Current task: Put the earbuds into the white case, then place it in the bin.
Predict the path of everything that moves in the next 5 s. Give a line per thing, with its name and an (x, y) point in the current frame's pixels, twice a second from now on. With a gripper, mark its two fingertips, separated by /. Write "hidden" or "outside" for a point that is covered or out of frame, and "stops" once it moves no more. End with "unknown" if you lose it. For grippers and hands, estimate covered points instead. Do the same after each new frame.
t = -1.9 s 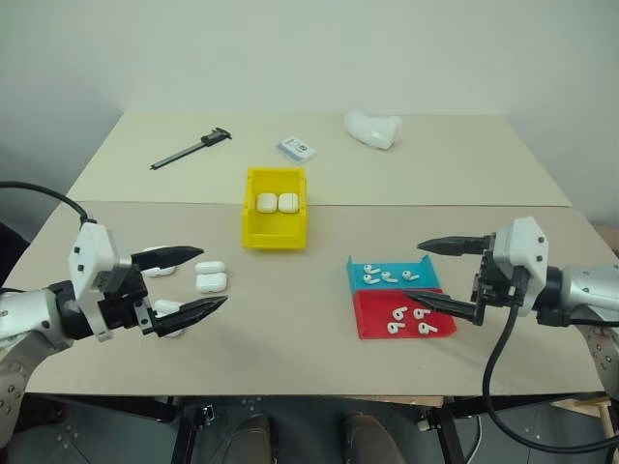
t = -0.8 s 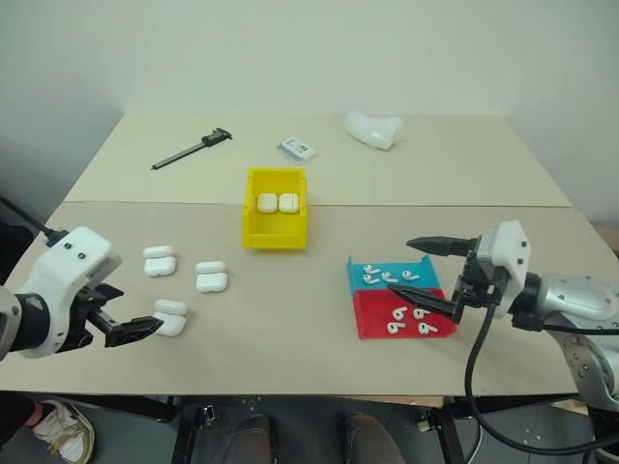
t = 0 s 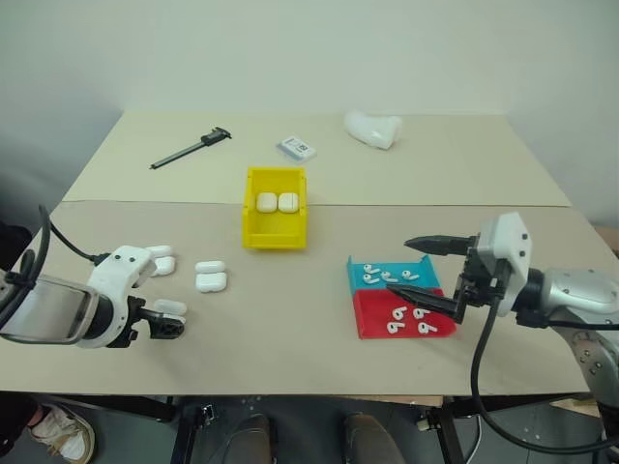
white earbud charging case: (169, 318) (172, 317) (178, 316) (171, 271) (228, 202) (291, 220) (316, 241) (320, 250) stops
left gripper: (147, 303)/(184, 328) (161, 304)/(192, 321) (169, 307)/(200, 319) (162, 266)/(195, 276) (217, 200)/(253, 212) (287, 209)/(311, 245) (315, 225)/(335, 273) (324, 232)/(340, 283) stops
right gripper: (403, 244)/(386, 285) (408, 242)/(391, 285) (411, 241)/(392, 284) (410, 235)/(390, 278) (405, 231)/(387, 278) (419, 287)/(414, 323) (427, 311)/(424, 336) (427, 314)/(423, 337) (426, 318)/(423, 340) (425, 324)/(423, 337) (422, 319)/(420, 328)

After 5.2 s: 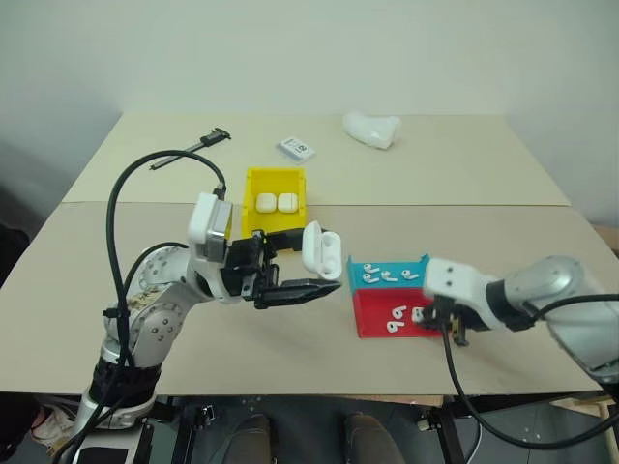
white earbud charging case: (321, 251) (324, 228) (333, 222) (336, 221) (336, 221) (331, 220) (322, 218) (313, 222) (312, 222) (312, 223) (317, 218)
white earbud: (420, 318) (373, 193) (356, 182) (343, 200) (344, 211) (338, 210) (328, 208) (319, 211) (317, 211) (317, 212) (322, 207)
white earbud: (409, 276) (409, 276) (409, 276) (409, 276) (409, 276) (409, 276) (409, 276) (409, 276) (409, 276) (409, 276) (399, 240)
left gripper: (326, 234)/(341, 284) (324, 215)/(344, 257) (334, 211)/(352, 251) (338, 210)/(356, 250) (338, 211)/(355, 250) (332, 208)/(351, 248) (322, 206)/(342, 246) (312, 210)/(336, 248) (311, 210)/(336, 248) (311, 210)/(336, 249) (316, 206)/(339, 246)
right gripper: (420, 314)/(419, 323) (373, 188)/(364, 200) (354, 177)/(343, 189) (345, 188)/(331, 206) (351, 188)/(334, 216) (371, 208)/(362, 233) (399, 243)/(402, 266) (403, 261)/(408, 277) (403, 265)/(408, 282) (404, 271)/(407, 279) (399, 236)/(398, 246)

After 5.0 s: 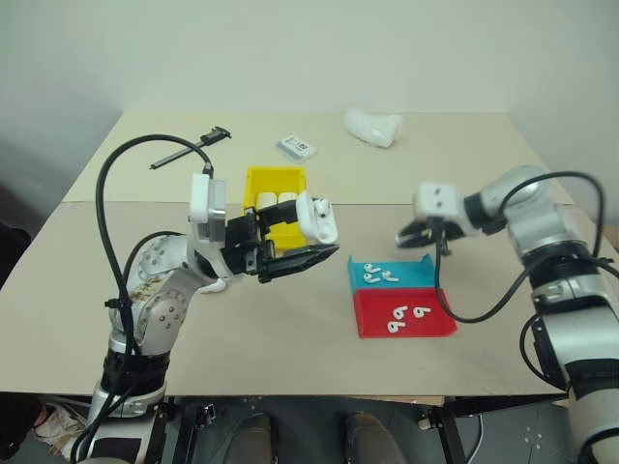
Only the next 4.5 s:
white earbud charging case: (317, 218) (333, 201) (341, 204) (340, 206) (340, 207) (357, 222) (349, 205) (307, 172) (279, 194) (268, 226)
white earbud: (322, 207) (338, 190) (348, 193) (345, 197) (345, 198) (360, 212) hidden hidden hidden hidden
white earbud: (399, 240) (387, 179) (348, 199) (350, 208) (350, 214) (366, 229) (374, 231) hidden hidden hidden
left gripper: (316, 206)/(339, 246) (331, 191)/(354, 228) (340, 195)/(363, 232) (339, 199)/(360, 235) (339, 200)/(358, 236) (357, 212)/(376, 245) (345, 195)/(368, 224) (297, 163)/(324, 181) (263, 180)/(290, 191) (236, 200)/(269, 231)
right gripper: (399, 236)/(398, 246) (387, 168)/(379, 182) (350, 190)/(340, 202) (352, 200)/(343, 218) (353, 195)/(345, 220) (356, 180)/(353, 185) (344, 197)/(341, 203) (367, 190)/(364, 194) (350, 223)/(347, 226) (368, 231)/(366, 234)

